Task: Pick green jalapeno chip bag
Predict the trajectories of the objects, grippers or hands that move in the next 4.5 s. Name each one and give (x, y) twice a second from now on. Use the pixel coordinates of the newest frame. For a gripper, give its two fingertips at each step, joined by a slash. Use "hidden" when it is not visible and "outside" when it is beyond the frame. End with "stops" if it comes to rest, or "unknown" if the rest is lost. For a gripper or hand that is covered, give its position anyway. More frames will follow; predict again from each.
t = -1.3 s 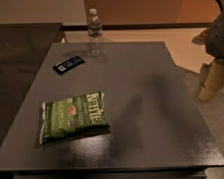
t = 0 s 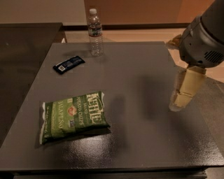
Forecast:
green jalapeno chip bag: (74, 117) (74, 117) (74, 117) (74, 117) (74, 117) (74, 117) (74, 117) (70, 117) (65, 112) (62, 102)
robot gripper: (174, 109)/(167, 47) (151, 113)/(142, 52) (130, 116)/(121, 58) (117, 122)/(111, 66) (109, 127)/(103, 72) (103, 130)/(99, 77) (99, 131)/(96, 84) (95, 124)/(94, 96) (92, 110)/(92, 101) (90, 99)/(90, 91)

